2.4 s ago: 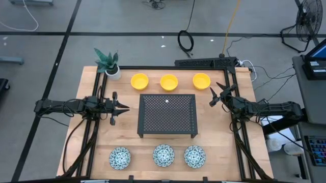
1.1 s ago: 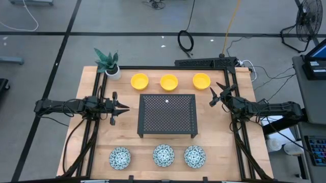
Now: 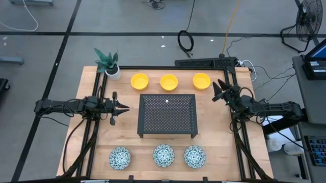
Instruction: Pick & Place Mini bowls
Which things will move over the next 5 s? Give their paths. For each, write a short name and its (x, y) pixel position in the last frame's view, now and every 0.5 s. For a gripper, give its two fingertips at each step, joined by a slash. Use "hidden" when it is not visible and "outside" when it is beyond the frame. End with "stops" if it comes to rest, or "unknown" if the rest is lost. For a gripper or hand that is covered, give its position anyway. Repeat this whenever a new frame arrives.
yellow mini bowl: (202, 81) (202, 81) (202, 81) (202, 81) (202, 81) (201, 81) (200, 76) (198, 72) (195, 70) (185, 77) (176, 74)
robot's left gripper: (130, 108)/(130, 110) (130, 108)/(130, 110) (130, 108)/(130, 110) (130, 108)/(130, 110) (130, 108)/(130, 110) (130, 108)/(130, 110) (130, 108)/(130, 110) (130, 108)/(130, 110) (129, 107)/(129, 109) (127, 101)/(127, 103) (125, 90)/(126, 92)
robot's right gripper: (212, 84)/(217, 82) (212, 84)/(217, 82) (210, 86)/(214, 83) (206, 90)/(209, 86) (207, 77)/(213, 75) (205, 80)/(210, 79) (206, 80)/(211, 79) (207, 76)/(207, 76) (201, 62)/(201, 62) (190, 69)/(190, 69) (181, 67)/(181, 67)

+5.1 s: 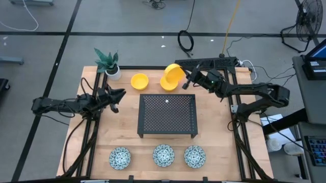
yellow mini bowl: (174, 73) (169, 72) (164, 70) (158, 69) (152, 74) (143, 83) (144, 94) (148, 100) stops
robot's left gripper: (125, 89)/(126, 92) (138, 75)/(145, 84) (150, 68)/(156, 75) (150, 65)/(153, 67) (143, 65)/(144, 65) (141, 75)/(141, 75) (143, 88)/(143, 88) (148, 92)/(148, 92) (147, 93)/(147, 93) (147, 93)/(147, 94) (148, 84)/(150, 91)
robot's right gripper: (180, 65)/(180, 65) (171, 61)/(171, 61) (169, 63)/(169, 63) (167, 66)/(167, 66) (169, 73)/(172, 69) (188, 72)/(192, 68) (193, 76)/(197, 71) stops

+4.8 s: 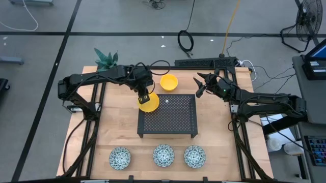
yellow mini bowl: hidden (140, 81) (140, 81) (140, 81) (140, 81) hidden hidden hidden (125, 95) stops
robot's left gripper: (147, 88)/(148, 93) (142, 71)/(145, 80) (135, 67)/(139, 74) (132, 78)/(136, 85) (135, 82)/(137, 90) (135, 84)/(137, 91) (135, 88)/(137, 95) (127, 97)/(128, 99) (129, 102)/(130, 103) (125, 87)/(129, 91) (116, 91)/(122, 93)

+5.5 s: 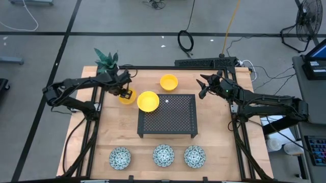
yellow mini bowl: (127, 96) (127, 96) (127, 96) (127, 96) (127, 96) (127, 96) (127, 96) (127, 97) (127, 91) (128, 82) (132, 74)
robot's left gripper: (118, 93)/(123, 95) (119, 94)/(124, 95) (120, 93)/(123, 95) (120, 93)/(124, 95) (120, 93)/(124, 95) (120, 93)/(124, 95) (120, 93)/(124, 95) (120, 95)/(120, 95) (120, 90)/(120, 90) (121, 79)/(121, 79) (127, 68)/(127, 68)

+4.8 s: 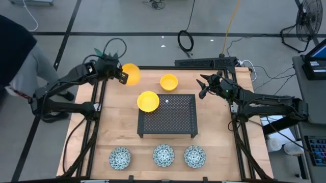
yellow mini bowl: (130, 74) (136, 74) (144, 81) (145, 90) (145, 96) (146, 99) (147, 100) stops
robot's left gripper: (123, 69)/(123, 69) (130, 67)/(130, 67) (139, 72)/(139, 72) (142, 82)/(142, 82) (142, 86)/(142, 87) (143, 88)/(143, 89) (145, 88)/(145, 89) (146, 89)/(146, 91) (146, 81)/(148, 88) (148, 88)/(147, 92) (151, 86)/(151, 87)

